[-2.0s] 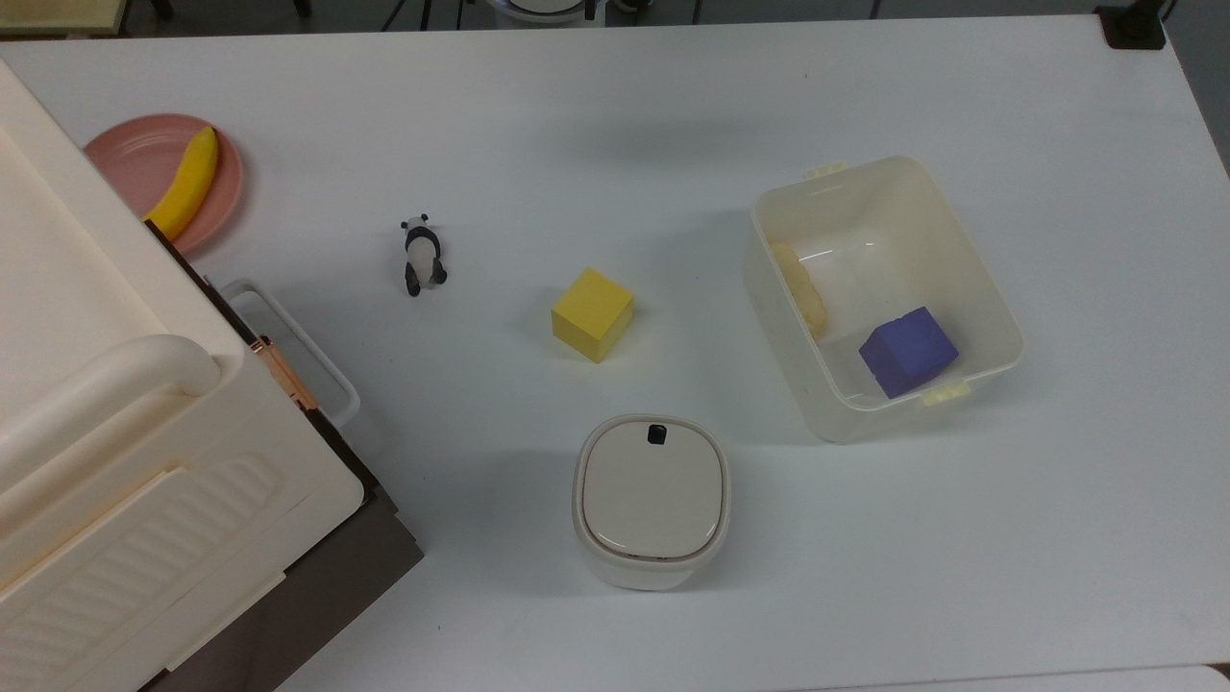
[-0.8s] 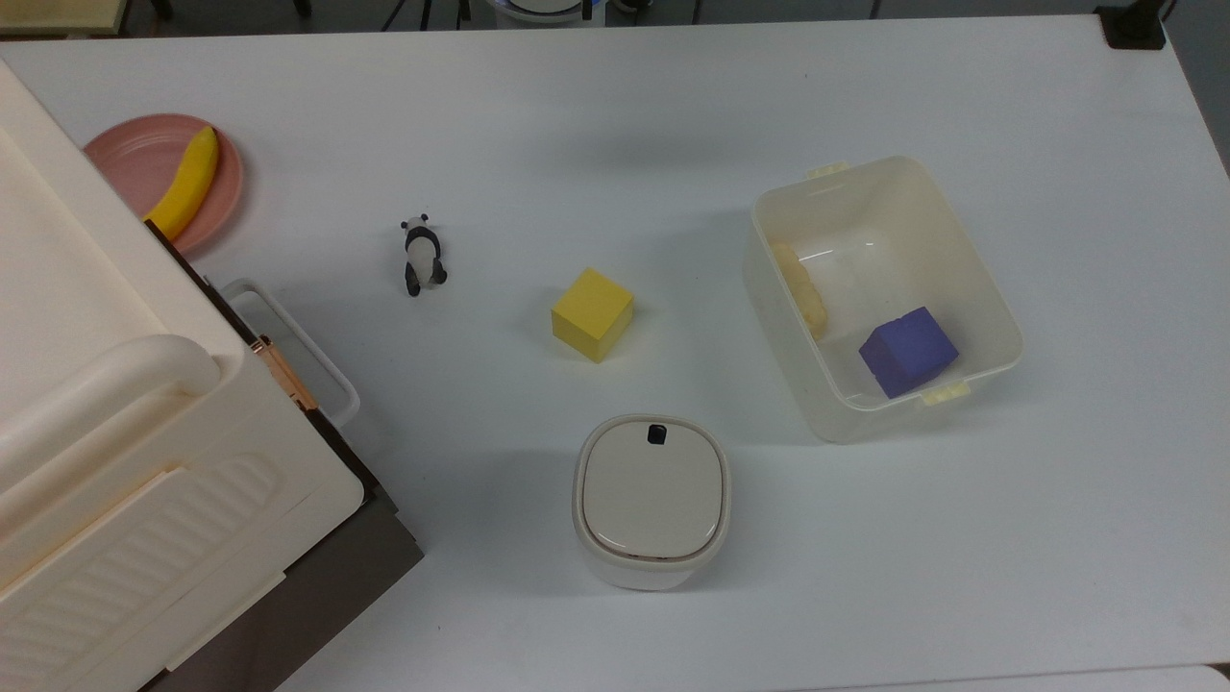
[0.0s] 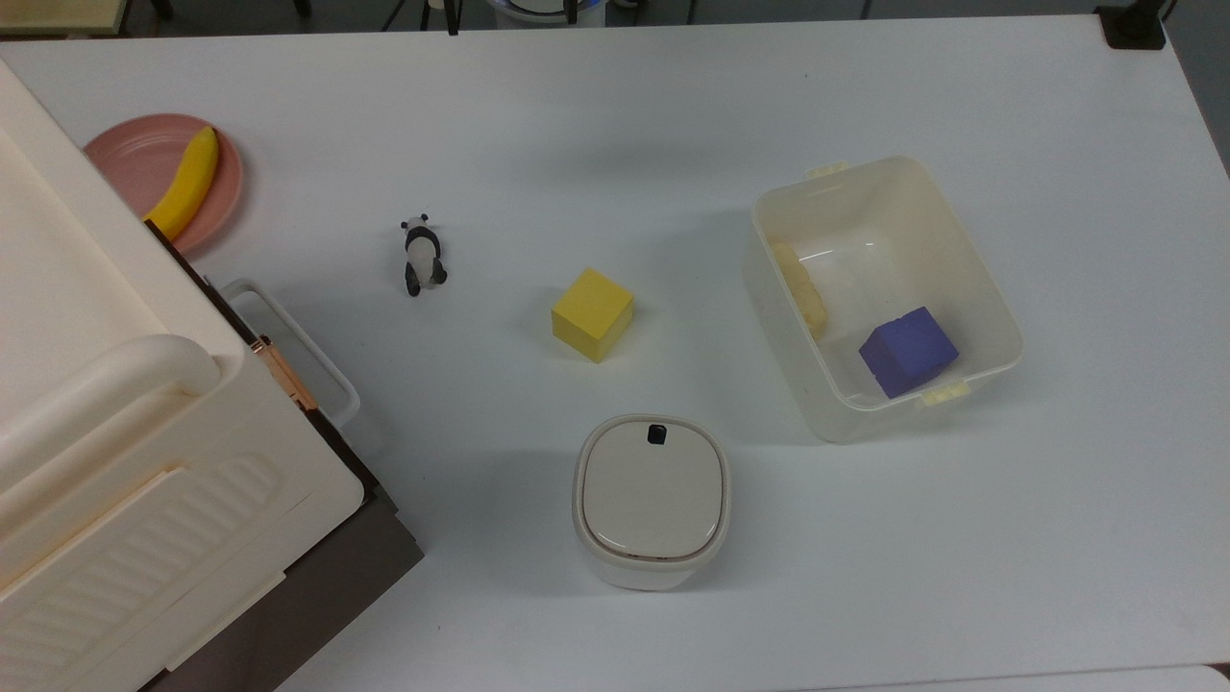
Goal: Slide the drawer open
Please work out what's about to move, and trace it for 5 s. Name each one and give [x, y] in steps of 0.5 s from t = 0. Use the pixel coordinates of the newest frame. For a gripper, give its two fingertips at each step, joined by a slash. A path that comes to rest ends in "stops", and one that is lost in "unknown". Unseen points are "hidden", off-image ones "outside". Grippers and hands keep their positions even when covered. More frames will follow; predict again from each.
gripper: [466, 22]/[575, 19] [466, 22]/[575, 19] [466, 22]/[575, 19] [452, 36]/[559, 24] [391, 77]/[493, 53] [394, 80]/[495, 56] [396, 100]/[496, 75] [393, 140]/[493, 116] [388, 215]/[487, 191] [354, 260]/[450, 236] [312, 301]/[405, 271]

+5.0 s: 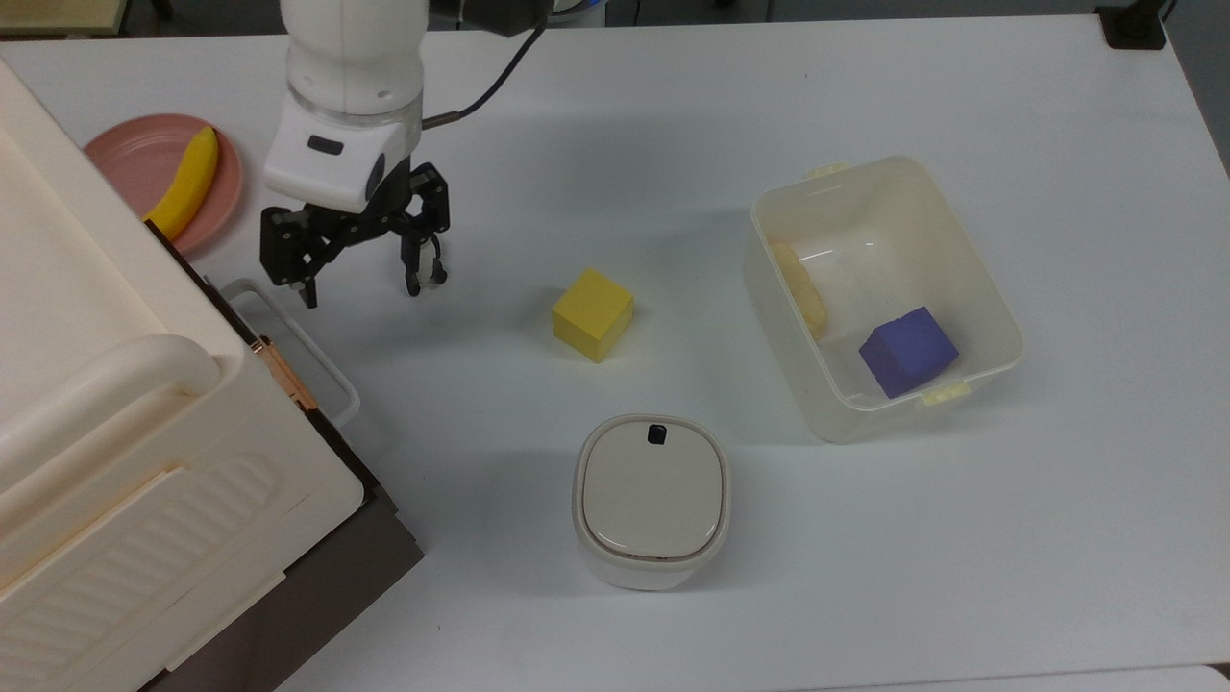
gripper: [315, 299]/[408, 269] [293, 326]/[386, 296] [284, 337]/[379, 307] [287, 345]/[381, 315] [281, 347]/[376, 318] [279, 349]/[374, 320] [279, 349]/[374, 320] [286, 351]/[366, 327] [288, 351]/[362, 329] [296, 351]/[355, 334] [293, 351]/[348, 336]

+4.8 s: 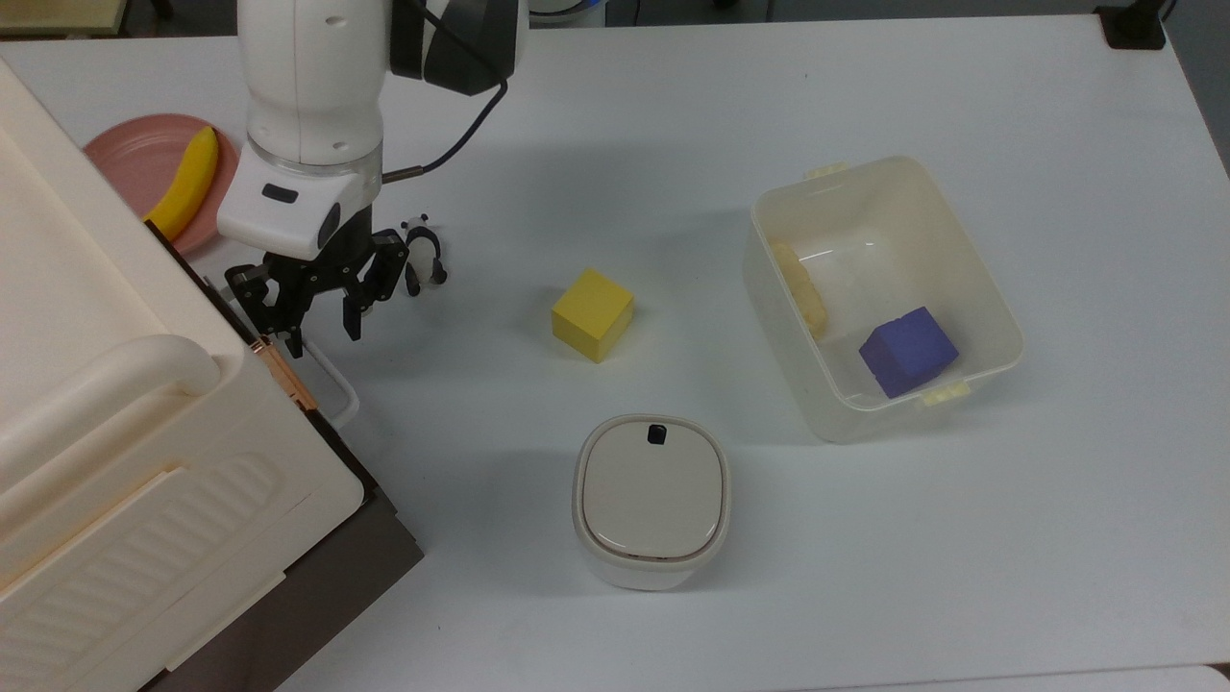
wooden drawer with white handle: [175, 432] [175, 432] [178, 431] [180, 429] [181, 429] [185, 425] [196, 418] [237, 391] [282, 364] [309, 351] [335, 336]
gripper: [297, 351]/[350, 336] [291, 351]/[347, 337] [304, 350]/[330, 343] [310, 349]/[323, 345] [310, 349]/[323, 345] [312, 348]/[324, 344] [326, 339]/[339, 335] [362, 319]/[374, 314] [417, 289]/[427, 285] [445, 281]/[454, 277] [477, 263]/[485, 259]

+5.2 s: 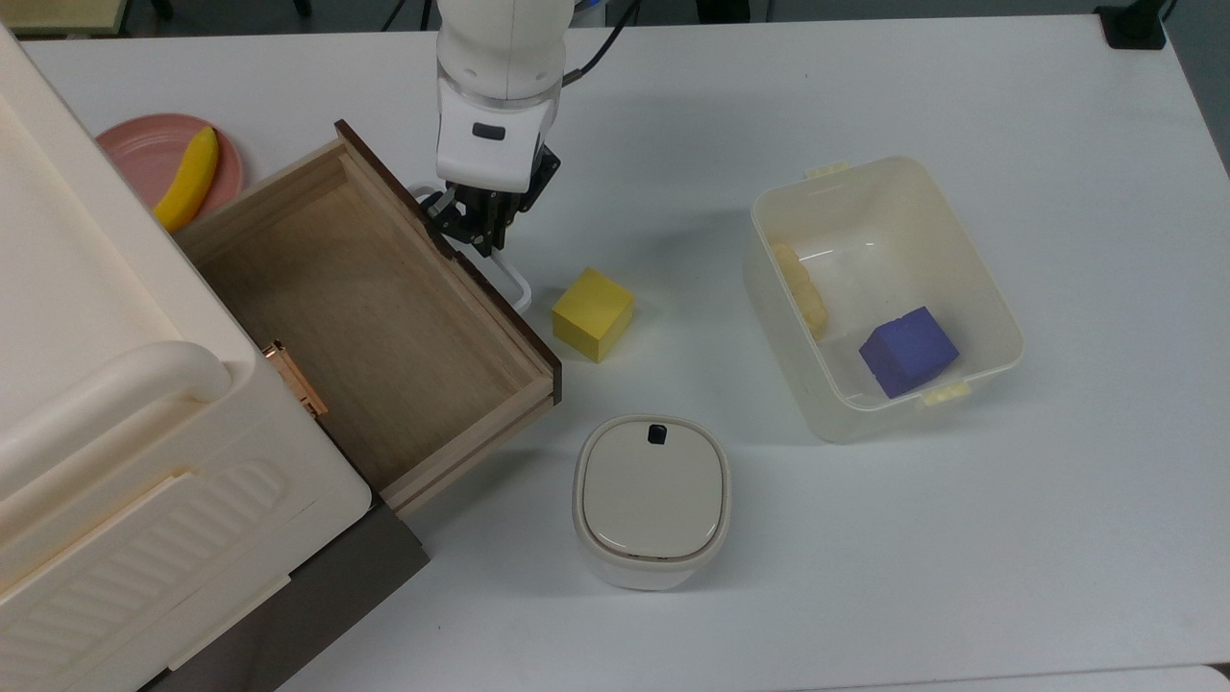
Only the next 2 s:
gripper: [485, 252]/[493, 248] [491, 248]/[499, 243] [485, 251]/[508, 239] [527, 209]/[583, 192] [527, 78]/[623, 90]

